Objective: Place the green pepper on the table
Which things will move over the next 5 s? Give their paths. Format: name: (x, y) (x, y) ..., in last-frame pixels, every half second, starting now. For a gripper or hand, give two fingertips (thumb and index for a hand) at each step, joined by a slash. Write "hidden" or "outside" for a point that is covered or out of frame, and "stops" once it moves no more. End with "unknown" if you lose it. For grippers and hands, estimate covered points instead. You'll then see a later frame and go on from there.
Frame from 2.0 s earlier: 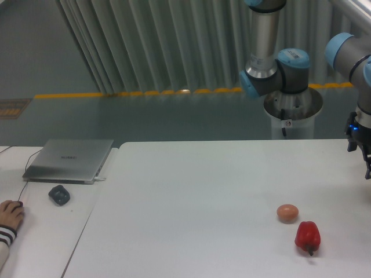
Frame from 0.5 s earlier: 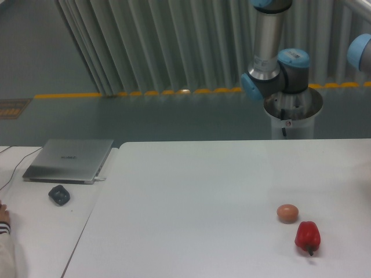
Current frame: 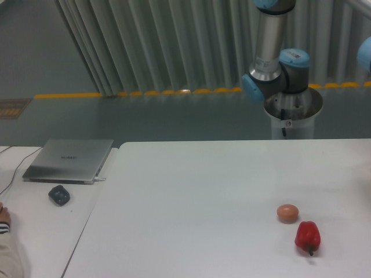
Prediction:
black wired computer mouse: hidden (5, 207) hidden hidden hidden hidden hidden hidden hidden (4, 232) (4, 233)
human hand: (7, 210)/(2, 203) (14, 209)/(9, 200) (9, 212)/(5, 205) (5, 217)/(1, 210) (8, 219)/(3, 213) outside outside (7, 254)/(3, 244) (11, 239)/(7, 233) (13, 232)/(10, 226) (13, 233)/(9, 227)

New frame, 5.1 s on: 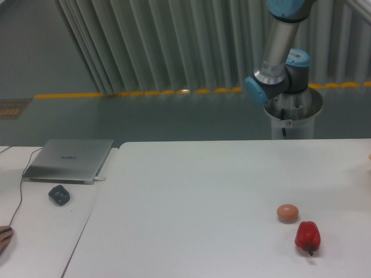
green bell pepper: hidden hidden hidden hidden hidden (360, 174) (341, 189) (328, 200) (322, 203) (321, 205) (321, 207)
gripper: outside outside outside outside outside outside/(366, 164) (352, 197)/(338, 180) (343, 206)/(331, 188) (337, 213)/(325, 193) (340, 215)/(323, 188) (344, 211)/(327, 185)

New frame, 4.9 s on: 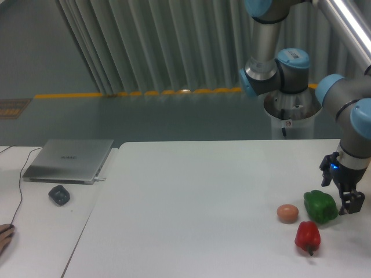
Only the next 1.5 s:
gripper: (342, 212)/(325, 186) (357, 206)/(338, 181) outside/(351, 178) (369, 195)/(349, 170)

